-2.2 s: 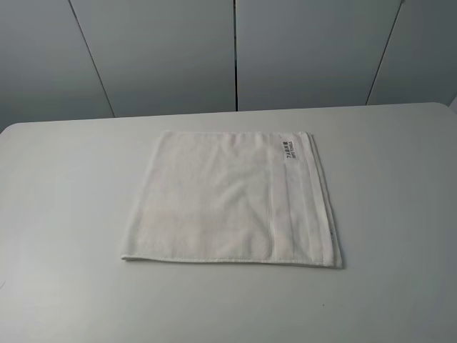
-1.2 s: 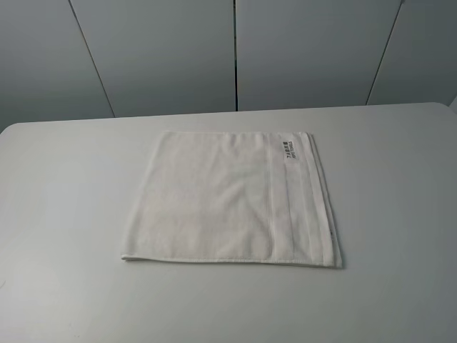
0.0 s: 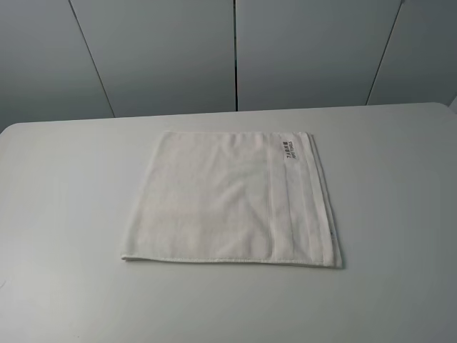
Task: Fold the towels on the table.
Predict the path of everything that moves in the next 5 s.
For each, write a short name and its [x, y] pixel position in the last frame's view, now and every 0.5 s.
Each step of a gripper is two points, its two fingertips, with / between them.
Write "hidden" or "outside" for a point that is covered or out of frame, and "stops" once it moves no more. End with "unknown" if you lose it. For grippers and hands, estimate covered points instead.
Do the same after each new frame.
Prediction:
left gripper: outside outside outside outside outside [101, 273]/[113, 227] [116, 272]/[128, 227] [126, 274]/[139, 229] stops
right gripper: outside outside outside [414, 175]/[432, 152] [370, 193]/[390, 163] [344, 201]/[364, 169] [341, 199]/[361, 167] [342, 199]/[361, 167] [348, 210]/[365, 176] [338, 253]/[342, 213] [328, 282]/[324, 238]

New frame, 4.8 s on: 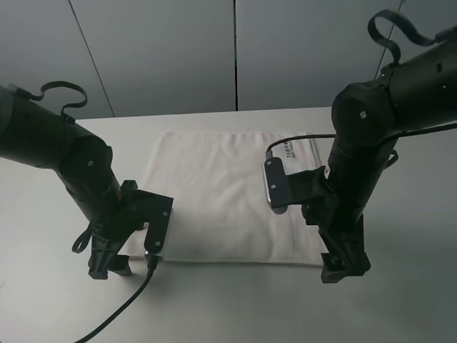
white towel: [233, 199] [233, 199] [232, 198] [231, 198] [231, 197] [231, 198] [231, 203] [231, 208] [236, 207] [243, 200] [244, 192]
left gripper: [128, 274]/[141, 229] [128, 274]/[141, 229] [128, 274]/[141, 229] [129, 270]/[140, 230] [135, 242]/[136, 237] [136, 240]/[137, 235] [133, 244]/[134, 238] [130, 249]/[131, 242] [132, 234]/[132, 227] [138, 203]/[137, 197] [136, 183]/[135, 176]
right gripper: [328, 279]/[325, 236] [327, 285]/[322, 242] [317, 266]/[314, 243] [310, 248]/[309, 242] [309, 249]/[308, 243] [309, 250]/[308, 244] [316, 251]/[315, 245] [323, 253]/[323, 245] [329, 238]/[329, 231] [334, 210]/[333, 203] [324, 173]/[324, 166]

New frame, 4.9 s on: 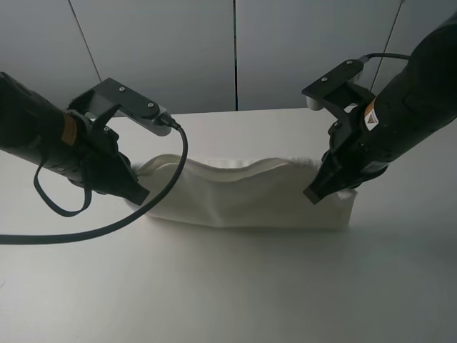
white towel: [243, 194] [245, 184] [245, 184] [242, 189] stops
left gripper: [136, 183]/[134, 177] [140, 182]/[138, 175] [145, 172]/[143, 166] [148, 175]/[145, 158] [151, 168]/[145, 150] [126, 170]/[136, 148] [114, 168]/[149, 174] [117, 184]/[152, 192] stops
right gripper: [325, 176]/[325, 169] [321, 157]/[321, 149] [314, 161]/[315, 154] [306, 167]/[296, 145] [303, 171]/[289, 143] [304, 174]/[299, 147] [301, 182]/[350, 168] [301, 191]/[354, 179] [295, 191]/[346, 181] [294, 193]/[343, 185] [294, 194]/[341, 190]

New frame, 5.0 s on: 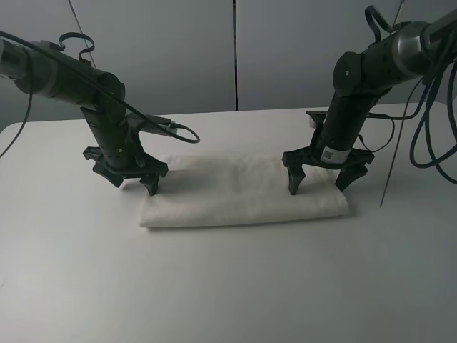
white towel: [241, 191] [238, 191] [239, 186] [231, 177] [208, 182] [200, 186] [196, 186] [192, 186] stops
left gripper: [118, 186]/[152, 195] [118, 186]/[152, 195] [118, 186]/[152, 194] [118, 186]/[152, 195] [118, 186]/[152, 195] [119, 186]/[152, 195] [118, 179]/[152, 191] [119, 150]/[154, 160] [116, 144]/[151, 156] [100, 102]/[138, 117] [38, 36]/[90, 54]
right gripper: [293, 194]/[341, 190] [298, 195]/[309, 187] [301, 178]/[312, 169] [278, 149]/[292, 142] [224, 144]/[239, 139] [198, 161]/[212, 156] [189, 159]/[204, 154] [168, 148]/[211, 156] [160, 149]/[207, 160] [209, 132]/[258, 122] [280, 50]/[346, 25]

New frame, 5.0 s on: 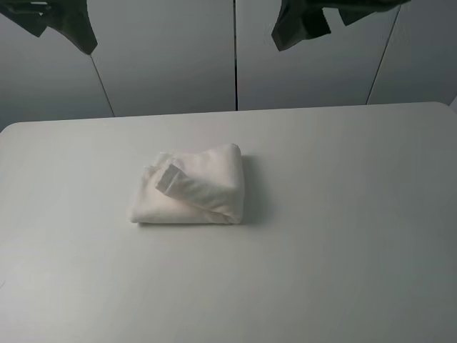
right gripper: [280, 50]/[346, 25] [414, 121]/[449, 111] outside outside outside outside outside outside outside outside outside

